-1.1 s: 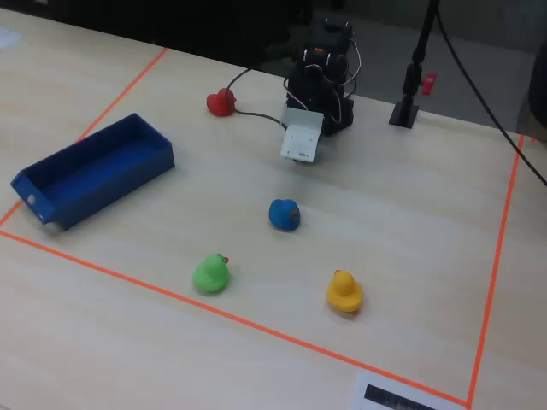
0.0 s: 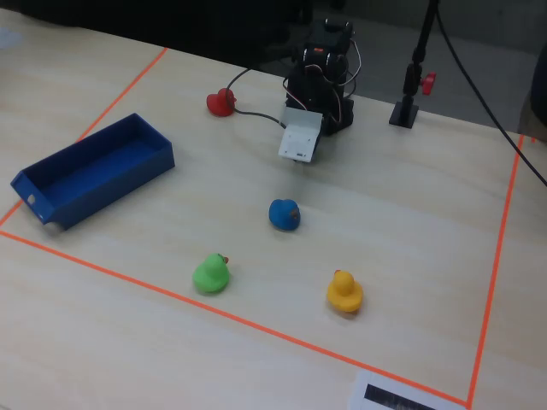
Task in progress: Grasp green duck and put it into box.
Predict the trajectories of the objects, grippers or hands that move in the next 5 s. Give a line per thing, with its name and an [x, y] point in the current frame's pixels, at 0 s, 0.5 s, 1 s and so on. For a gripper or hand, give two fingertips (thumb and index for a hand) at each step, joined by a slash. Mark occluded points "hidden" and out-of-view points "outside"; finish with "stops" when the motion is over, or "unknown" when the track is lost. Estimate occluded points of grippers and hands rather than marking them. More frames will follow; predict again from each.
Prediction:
green rubber duck: [211, 274] [211, 274] [211, 274] [211, 274] [211, 274] [211, 274] [211, 274] [211, 274] [206, 274] [187, 252] [151, 197]
gripper: [299, 162]/[299, 162] [299, 162]/[300, 162] [299, 162]/[300, 162] [293, 165]/[293, 165] [230, 172]/[232, 172] [205, 226]/[243, 242] [190, 257]/[236, 279] [182, 264]/[226, 287] [187, 279]/[227, 299] [189, 284]/[198, 289] [166, 235]/[173, 238]

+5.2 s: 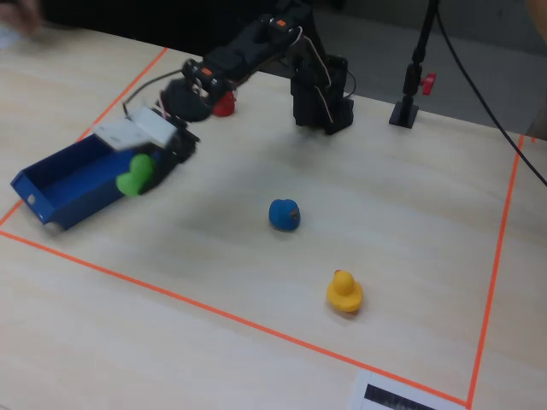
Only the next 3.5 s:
green rubber duck: [137, 175] [97, 97] [100, 144] [100, 159] [101, 170] stops
human hand on the left: [37, 24]/[29, 35] [74, 7]/[65, 15] [70, 10]/[62, 18] [72, 13]/[63, 20] stops
human hand on the right: outside [542, 179]/[545, 183] [519, 215]/[538, 223] outside outside outside outside outside
gripper: [131, 193]/[136, 196] [88, 108]/[89, 112] [93, 152]/[95, 156] [93, 167]/[97, 177] [80, 141]/[88, 160] [233, 135]/[233, 135] [290, 168]/[291, 168] [303, 165]/[303, 165]

